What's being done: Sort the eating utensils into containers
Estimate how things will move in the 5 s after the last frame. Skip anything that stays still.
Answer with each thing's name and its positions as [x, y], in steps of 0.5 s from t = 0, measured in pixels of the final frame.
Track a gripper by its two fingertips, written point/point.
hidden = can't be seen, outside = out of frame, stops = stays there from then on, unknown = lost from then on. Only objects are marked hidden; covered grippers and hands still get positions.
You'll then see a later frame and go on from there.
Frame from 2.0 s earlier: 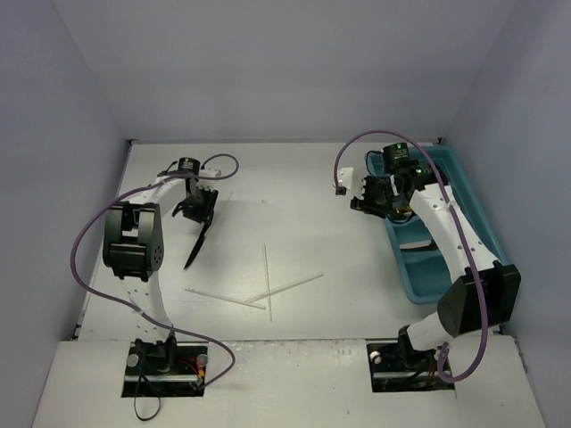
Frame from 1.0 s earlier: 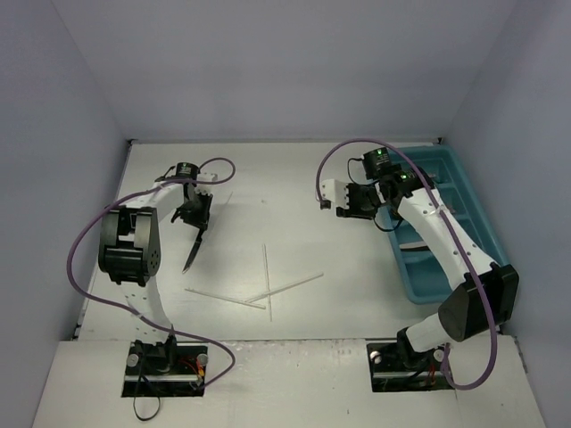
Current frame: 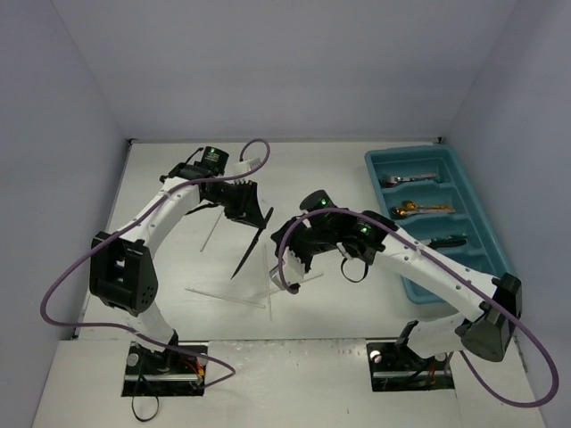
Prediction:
black knife: [253, 243] [261, 248] [264, 252] [262, 250] [300, 236] hidden [439, 242] [436, 242] [431, 240] stops
robot's left gripper: [262, 226]/[265, 226] [272, 233]/[275, 233] [275, 234]/[278, 233] [270, 230]/[282, 229] [226, 197]/[249, 192] [218, 204]/[243, 205] [218, 205]/[244, 210] [213, 211]/[240, 216] [196, 214]/[212, 217] [199, 233]/[209, 236] [209, 234]/[212, 235]
robot's right gripper: [276, 243]/[271, 238] [269, 259]/[259, 251] [269, 257]/[261, 251] [266, 246]/[264, 244] [302, 224]/[300, 221] [429, 218]/[428, 215] [449, 241]/[448, 238] [447, 244]/[445, 233] [417, 201]/[415, 188] [363, 192]/[366, 181] [360, 197]/[363, 189]

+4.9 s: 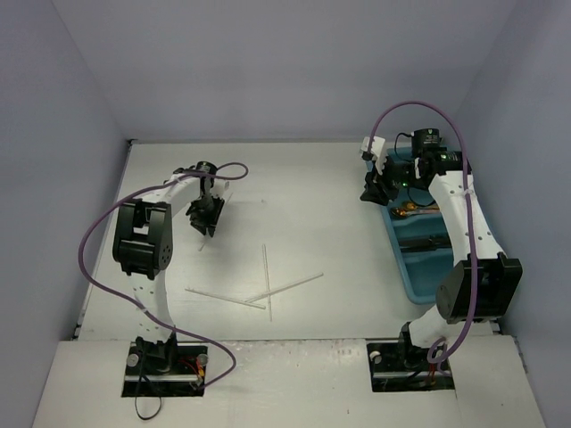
white chopstick: [216, 222] [219, 220] [254, 193] [274, 177] [276, 178] [279, 180] [270, 171] [263, 163] [264, 161] [267, 163] [305, 156]
robot's left gripper: [207, 234]/[213, 235] [217, 232]/[219, 232] [251, 187]/[252, 187] [274, 200]/[275, 200] [272, 198]/[273, 198] [270, 198]/[272, 199] [259, 185]/[260, 185] [259, 184]/[260, 184] [259, 183]/[260, 182] [263, 185]/[264, 185] [252, 190]/[269, 189]
robot's right gripper: [360, 198]/[364, 188] [346, 182]/[349, 176] [279, 155]/[284, 152] [256, 155]/[259, 153] [262, 168]/[265, 166] [270, 168]/[275, 166] [268, 168]/[272, 166] [263, 157]/[267, 159] [266, 154]/[269, 156] [263, 151]/[265, 153] [269, 150]/[269, 150]

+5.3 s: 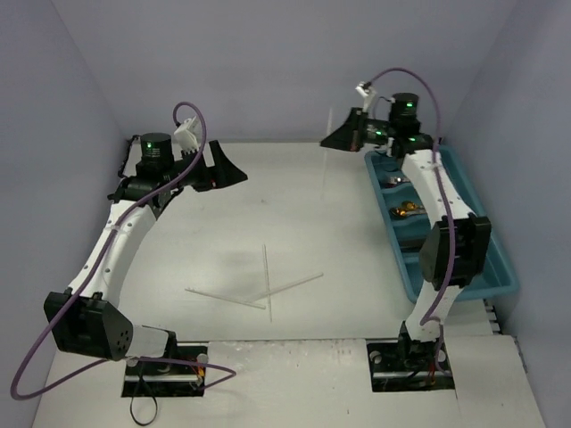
white chopstick: [327, 152] [395, 158] [426, 207] [459, 261] [454, 266] [449, 270] [448, 275] [447, 280] stops
robot's left gripper: [229, 180]/[248, 177] [221, 200]/[244, 197] [219, 206]/[242, 206] [207, 210]/[234, 211] [206, 211]/[232, 212] [207, 213]/[233, 215] [212, 214]/[239, 218] [240, 248]/[263, 258] [277, 268]/[288, 284] [281, 280]/[287, 293] [280, 283]/[281, 286]
robot's right gripper: [322, 143]/[323, 143] [388, 147]/[390, 146] [415, 208]/[416, 205] [443, 265]/[442, 262] [441, 269]/[439, 266] [446, 274]/[445, 271] [452, 274]/[447, 259] [418, 205]/[424, 190] [405, 213]/[411, 201] stops

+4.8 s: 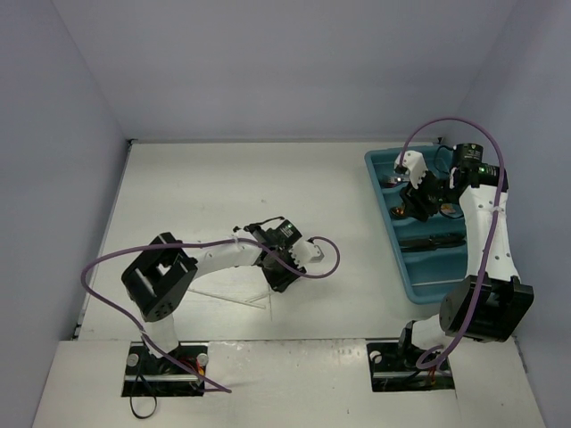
white chopstick: [285, 288] [285, 288] [306, 255] [311, 247] [311, 245] hidden hidden hidden hidden [487, 259] [471, 259]
robot's left gripper: [279, 282]/[283, 289] [280, 288]/[281, 289] [303, 252]/[304, 252] [311, 245]/[312, 245] [311, 243]/[312, 242] [311, 244]/[312, 243] [309, 249]/[315, 239] [277, 215]/[285, 201] [257, 214]/[272, 211] [254, 219]/[270, 217] [253, 221]/[269, 220]
robot's right gripper: [404, 213]/[411, 201] [405, 209]/[411, 197] [376, 207]/[378, 188] [313, 249]/[307, 239] [312, 261]/[305, 252] [305, 260]/[298, 252] [303, 255]/[301, 252] [318, 256]/[316, 254] [395, 236]/[395, 233] [464, 260]/[464, 257] [442, 264]/[441, 262]

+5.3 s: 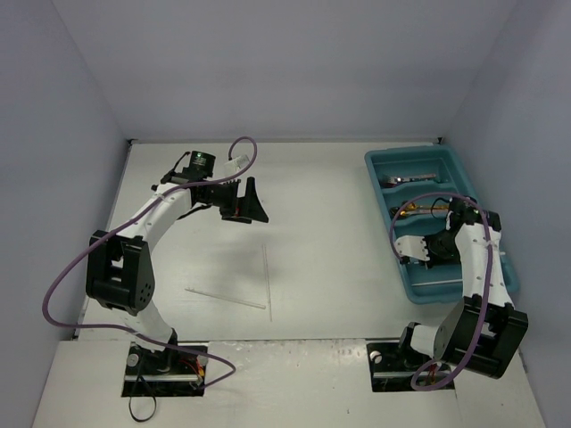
white chopstick: [461, 259] [457, 266] [451, 274] [447, 281] stops
white chopstick: [226, 299] [226, 299] [226, 299] [226, 299] [226, 299] [226, 299] [226, 294] [239, 268] [265, 253] [284, 246] [287, 243]
robot's left gripper: [253, 221]/[269, 220] [250, 223]/[268, 222] [227, 242]/[254, 248] [223, 251]/[232, 280] [228, 280]/[225, 302] [232, 281]/[229, 297] [238, 287]/[237, 289] [244, 263]/[244, 266] [268, 250]/[270, 250] [289, 243]/[290, 242] [290, 236]/[291, 235]
robot's right gripper: [440, 262]/[440, 260] [439, 275]/[435, 263] [428, 209]/[432, 190] [401, 209]/[412, 189] [393, 209]/[403, 193] [392, 209]/[402, 193] [388, 209]/[398, 192] [373, 204]/[379, 183] [341, 226]/[336, 201] [275, 273]/[261, 257] [277, 280]/[264, 266]

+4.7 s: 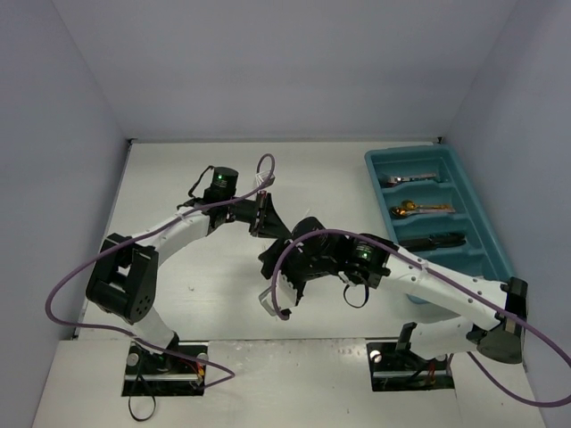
white chopstick: [286, 243] [287, 243] [289, 250] hidden hidden [458, 259] [455, 268] [449, 275] stops
robot's left gripper: [290, 236]/[291, 235] [291, 237]/[291, 236] [294, 243]/[295, 242] [263, 221]/[277, 210] [235, 228]/[257, 227] [235, 228]/[257, 229] [235, 229]/[257, 230] [233, 237]/[258, 239] [219, 237]/[247, 239] [182, 226]/[210, 217] [158, 226]/[184, 210]
robot's right gripper: [272, 274]/[259, 259] [278, 278]/[266, 265] [279, 259]/[277, 257] [290, 249]/[288, 246] [399, 223]/[398, 221] [451, 259]/[450, 256] [448, 275]/[447, 272] [447, 277]/[445, 261] [390, 215]/[389, 198] [286, 248]/[285, 242] [269, 263]/[275, 256]

